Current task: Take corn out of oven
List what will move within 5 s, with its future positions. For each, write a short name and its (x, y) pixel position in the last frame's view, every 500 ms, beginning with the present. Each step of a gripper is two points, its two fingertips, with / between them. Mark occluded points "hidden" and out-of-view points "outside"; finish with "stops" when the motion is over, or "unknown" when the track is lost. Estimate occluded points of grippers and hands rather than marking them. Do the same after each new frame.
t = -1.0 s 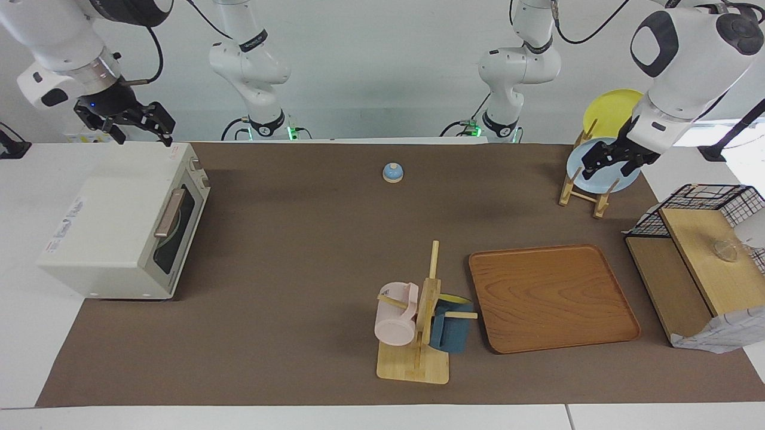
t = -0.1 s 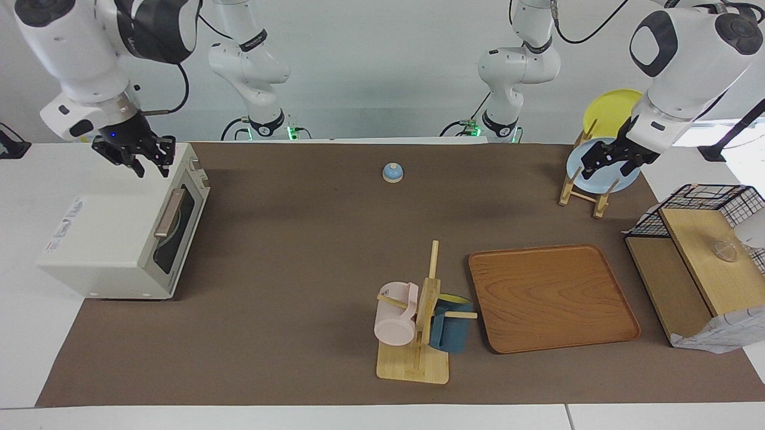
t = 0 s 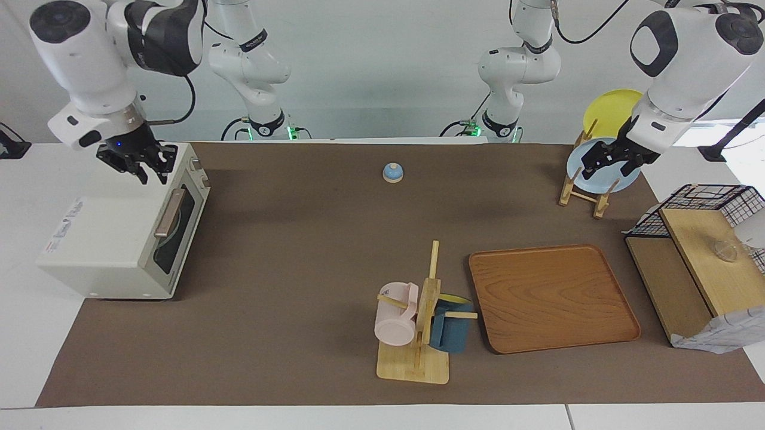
oven door with glass window: (174, 229) (175, 229) (177, 231) (198, 239) (216, 246) stops
pale green plate: hidden hidden hidden (163, 228) (171, 231) (181, 232) (183, 235) (184, 241) (246, 234) (330, 228) (376, 235)
yellow corn cob: hidden hidden hidden (161, 227) (174, 227) (174, 232) (176, 235) (179, 241) (243, 232) (330, 225) (380, 234)
robot's right gripper: (144, 178)/(165, 178) (164, 203)/(164, 203) (172, 211)/(173, 211) (227, 234)/(228, 234) (250, 259)/(254, 259) (228, 233)/(245, 234) (197, 229)/(218, 232) (203, 232)/(210, 233) (269, 224)/(270, 224) (400, 226)/(400, 226) (429, 238)/(433, 239)

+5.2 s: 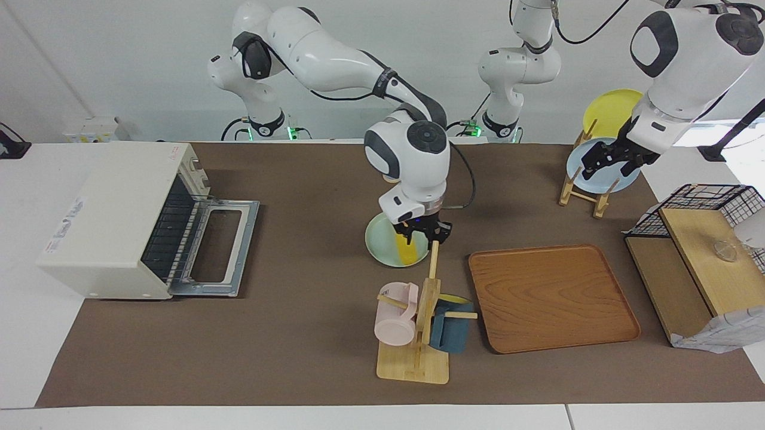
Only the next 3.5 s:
oven door with glass window: (216, 246) (216, 246) (216, 246) (208, 242) (178, 231) stops
yellow corn cob: (404, 238) (396, 237) (397, 240) (414, 246) (503, 269) (573, 295) stops
robot's left gripper: (589, 177)/(625, 173) (480, 207)/(514, 206) (384, 241)/(415, 239) (392, 247)/(409, 244) (504, 277)/(522, 273) (565, 301)/(593, 297) (588, 254)/(622, 247) (599, 158)/(638, 156)
robot's right gripper: (410, 243)/(428, 247) (291, 247)/(292, 247) (257, 244)/(258, 244) (243, 239)/(243, 239) (176, 213)/(179, 214) (156, 148)/(194, 149) stops

